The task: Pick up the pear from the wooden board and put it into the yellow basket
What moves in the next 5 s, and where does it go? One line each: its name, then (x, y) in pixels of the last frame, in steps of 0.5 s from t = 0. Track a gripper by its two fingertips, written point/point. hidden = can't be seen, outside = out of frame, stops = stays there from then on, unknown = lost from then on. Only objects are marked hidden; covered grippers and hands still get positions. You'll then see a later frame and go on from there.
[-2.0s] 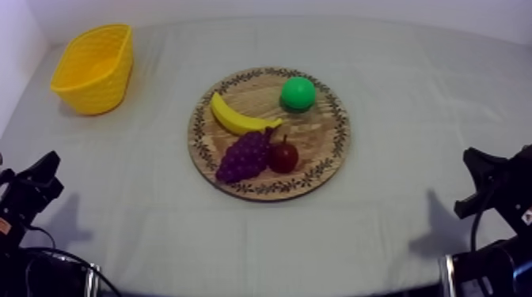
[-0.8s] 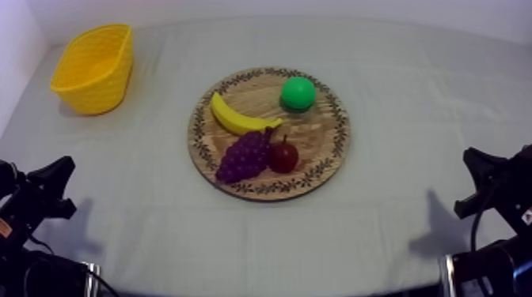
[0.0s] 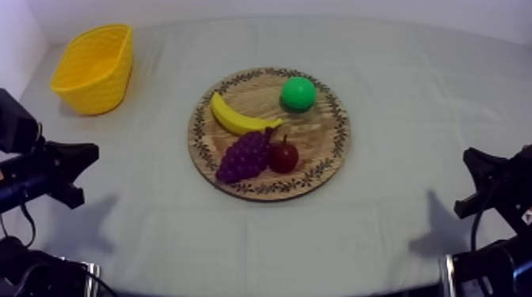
robot's left gripper: (97, 154)/(97, 154) (122, 128)/(122, 128) (170, 100)/(170, 100) (239, 65)/(239, 65) (273, 64)/(276, 64) (266, 67)/(297, 67) (258, 78)/(310, 76) (268, 80)/(321, 79) (269, 91)/(318, 90) (277, 99)/(311, 99) (282, 91)/(318, 93)

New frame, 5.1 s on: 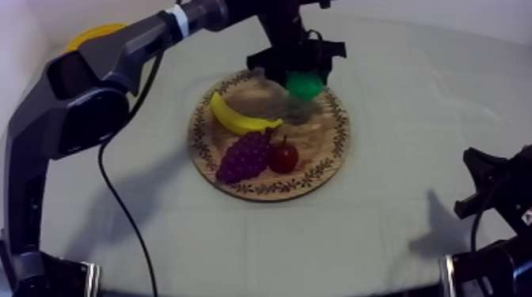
green ball-shaped fruit: (304, 82) (258, 43) (212, 3) (128, 10) (44, 17) (62, 36) (80, 52) (100, 66) (103, 72) stops
robot's left gripper: (282, 87)/(319, 89) (263, 48)/(306, 47) (194, 18)/(236, 11) (94, 18)/(129, 4) (32, 32)/(63, 14) (50, 49)/(78, 34) (72, 65)/(97, 53) (76, 74)/(110, 58) (76, 65)/(103, 52) (76, 50)/(88, 44) (61, 55)/(63, 54)

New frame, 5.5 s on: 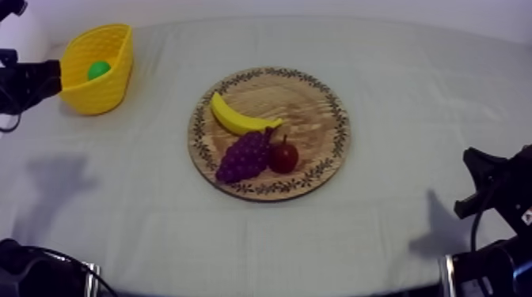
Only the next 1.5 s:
robot's left gripper: (59, 90)/(59, 90) (58, 139)/(58, 139) (55, 163)/(55, 163) (55, 165)/(55, 165)

